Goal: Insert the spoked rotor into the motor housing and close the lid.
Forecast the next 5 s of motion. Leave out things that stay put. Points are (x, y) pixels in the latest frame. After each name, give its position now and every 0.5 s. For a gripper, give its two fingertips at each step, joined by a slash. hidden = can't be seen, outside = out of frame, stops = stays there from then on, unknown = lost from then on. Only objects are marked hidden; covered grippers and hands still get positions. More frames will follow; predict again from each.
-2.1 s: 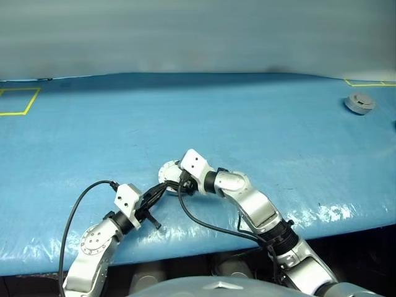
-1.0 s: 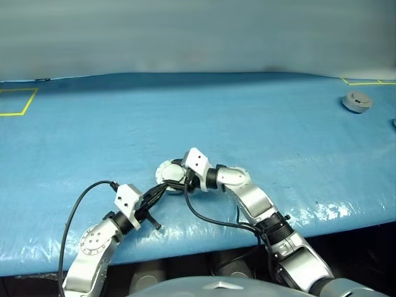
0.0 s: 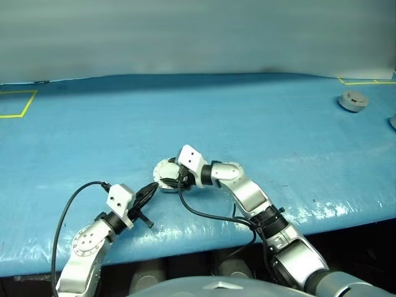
left gripper: (157, 182)/(158, 184) (145, 183)/(147, 184) (140, 183)/(142, 185) (144, 185)/(146, 186) (147, 185)/(148, 186) (147, 183)/(148, 185) (147, 182)/(148, 184) (146, 182)/(148, 184) (146, 183)/(148, 184) (139, 174)/(141, 175) (130, 163)/(133, 164)
right gripper: (160, 179)/(168, 161) (159, 180)/(166, 161) (159, 180)/(166, 161) (160, 179)/(166, 160) (160, 179)/(165, 159) (160, 181)/(165, 160) (157, 181)/(162, 161) (154, 180)/(160, 161) (152, 181)/(159, 162) (151, 180)/(160, 162) (151, 178)/(162, 162)

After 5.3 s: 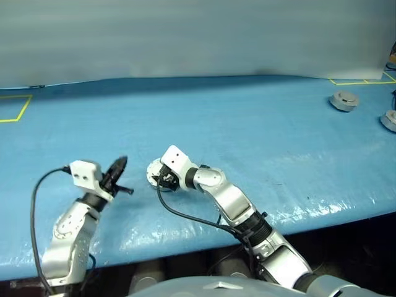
round silver lid: (162, 172) (162, 172) (162, 172) (162, 172) (162, 172) (171, 173) (171, 171) stops
round grey motor housing: (163, 176) (163, 176) (163, 176) (163, 176) (163, 176) (172, 176) (171, 175) stops
left gripper: (125, 156)/(127, 157) (145, 156)/(146, 157) (149, 164)/(150, 166) (149, 157)/(150, 159) (152, 162)/(153, 164) (160, 165)/(161, 166) (160, 161)/(161, 163) (159, 161)/(160, 163) (158, 161)/(159, 163) (157, 161)/(158, 163) (150, 158)/(152, 160)
right gripper: (152, 176)/(163, 161) (152, 176)/(163, 161) (152, 176)/(163, 161) (152, 176)/(163, 161) (152, 176)/(163, 161) (164, 181)/(181, 162) (185, 181)/(202, 179) (193, 172)/(195, 170) (185, 173)/(188, 175) (177, 175)/(181, 181) (177, 173)/(181, 181)

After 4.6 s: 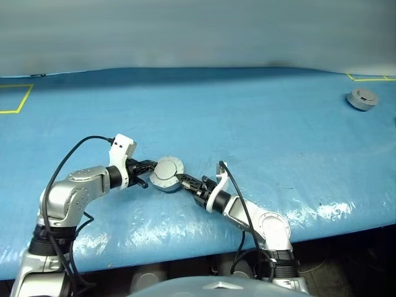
round silver lid: (166, 171) (169, 169) (173, 166) (165, 158) (157, 150) (153, 150) (153, 152) (155, 147) (154, 129) (152, 114) (149, 117)
round grey motor housing: (167, 175) (170, 173) (173, 170) (166, 162) (159, 154) (154, 155) (154, 156) (156, 151) (155, 133) (152, 118) (150, 121)
left gripper: (157, 161)/(158, 163) (148, 157)/(150, 159) (137, 152)/(139, 154) (140, 152)/(145, 160) (144, 152)/(152, 166) (144, 150)/(153, 167) (151, 146)/(156, 165) (155, 138)/(156, 155) (154, 121)/(156, 134) (153, 107)/(154, 117) (144, 128)/(153, 138)
right gripper: (175, 175)/(180, 182) (177, 173)/(181, 180) (179, 170)/(183, 178) (173, 163)/(177, 171) (167, 156)/(171, 165) (162, 156)/(167, 165) (162, 159)/(167, 168) (168, 165)/(178, 171) (181, 174)/(198, 169) (191, 181)/(214, 168) (191, 184)/(213, 170)

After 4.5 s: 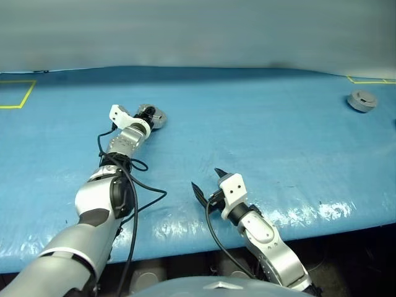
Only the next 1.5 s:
round silver lid: (152, 114) (149, 117) (146, 120) (144, 123)
round grey motor housing: (152, 118) (150, 121) (147, 124) (145, 127)
left gripper: (153, 107)/(154, 117) (144, 128)/(153, 138) (135, 149)/(153, 160) (129, 164)/(154, 175)
right gripper: (191, 181)/(214, 168) (191, 184)/(213, 170) (190, 187)/(211, 172) (191, 190)/(211, 175)

